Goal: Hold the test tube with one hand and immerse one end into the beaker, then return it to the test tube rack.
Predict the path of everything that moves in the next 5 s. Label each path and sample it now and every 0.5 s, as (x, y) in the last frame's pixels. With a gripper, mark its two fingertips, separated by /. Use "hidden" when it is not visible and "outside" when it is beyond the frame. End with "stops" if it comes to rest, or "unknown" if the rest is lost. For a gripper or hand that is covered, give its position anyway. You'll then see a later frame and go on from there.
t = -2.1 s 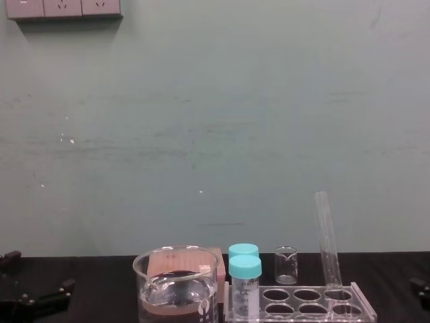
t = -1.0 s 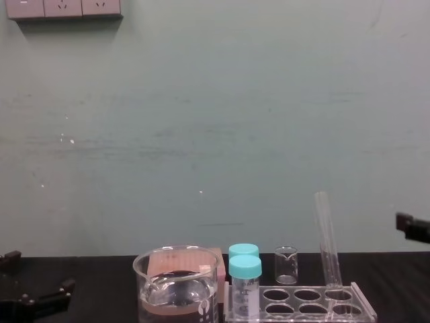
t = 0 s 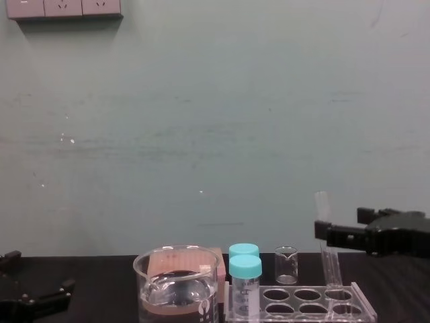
clear glass test tube: (331, 265) (331, 265) (331, 265) (331, 265) (331, 265) (332, 264) (331, 259) (330, 252) (331, 245) (338, 211) (346, 169)
right gripper: (317, 229)/(359, 215) (303, 241)/(344, 225) (299, 242)/(339, 226) (298, 242)/(336, 227) (305, 239)/(328, 229) (311, 236)/(324, 231) (311, 231)/(323, 226) (311, 222)/(324, 217) (313, 213)/(325, 208) (320, 178)/(334, 174) (330, 137)/(343, 133)

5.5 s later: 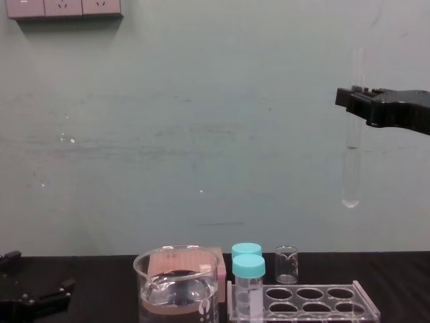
clear glass test tube: (354, 128) (354, 130) (354, 132) (352, 134) (341, 132) (330, 131) (281, 126) (204, 134) (182, 164) (178, 185) (174, 206)
right gripper: (339, 96)/(353, 93) (339, 98)/(353, 95) (339, 101)/(353, 97) (336, 102)/(351, 99) (326, 101)/(340, 98) (315, 101)/(329, 97) (266, 94)/(280, 90) (188, 98)/(202, 95) (165, 128)/(178, 125) (161, 150)/(174, 146) (157, 171)/(170, 167)

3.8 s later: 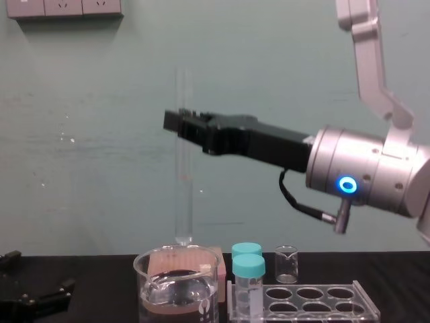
clear glass test tube: (183, 156) (180, 177) (176, 198) (174, 212) (176, 216) (178, 220) stops
right gripper: (167, 120)/(180, 116) (162, 141)/(176, 138) (158, 163)/(172, 159) (157, 178)/(170, 173) (159, 182)/(172, 178) (160, 187)/(173, 182) stops

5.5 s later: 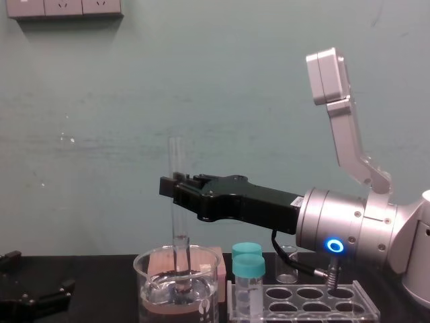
clear glass test tube: (179, 219) (179, 219) (177, 219) (178, 220) (178, 221) (181, 207) (192, 155) (234, 107) (305, 125) (337, 179) (342, 206)
right gripper: (162, 186)/(175, 180) (161, 186)/(174, 180) (160, 186)/(173, 180) (161, 187)/(173, 181) (161, 187)/(173, 182) (164, 173)/(177, 168) (176, 121)/(189, 116) (219, 76)/(233, 71) (289, 94)/(304, 90) (320, 146)/(335, 142) (324, 173)/(339, 168)

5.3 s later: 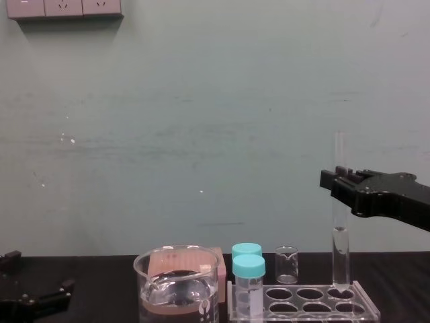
clear glass test tube: (341, 211) (341, 221) (340, 228) (339, 236) (339, 245) (336, 251) (337, 255) (338, 258) (339, 261) (335, 264) (335, 264)
right gripper: (322, 179)/(337, 174) (323, 188)/(337, 182) (322, 196)/(336, 190) (321, 204)/(335, 198) (321, 214)/(335, 208) (318, 221)/(332, 215) (319, 225)/(332, 219) (320, 229)/(333, 222) (320, 233)/(334, 226) (310, 236)/(342, 223) (329, 197)/(374, 184)

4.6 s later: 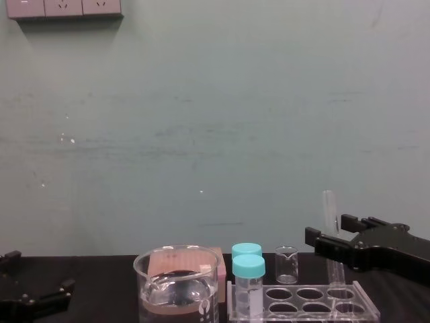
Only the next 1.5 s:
right gripper: (308, 236)/(343, 222) (334, 188)/(382, 175) (372, 213)/(408, 201) (402, 233)/(429, 222)

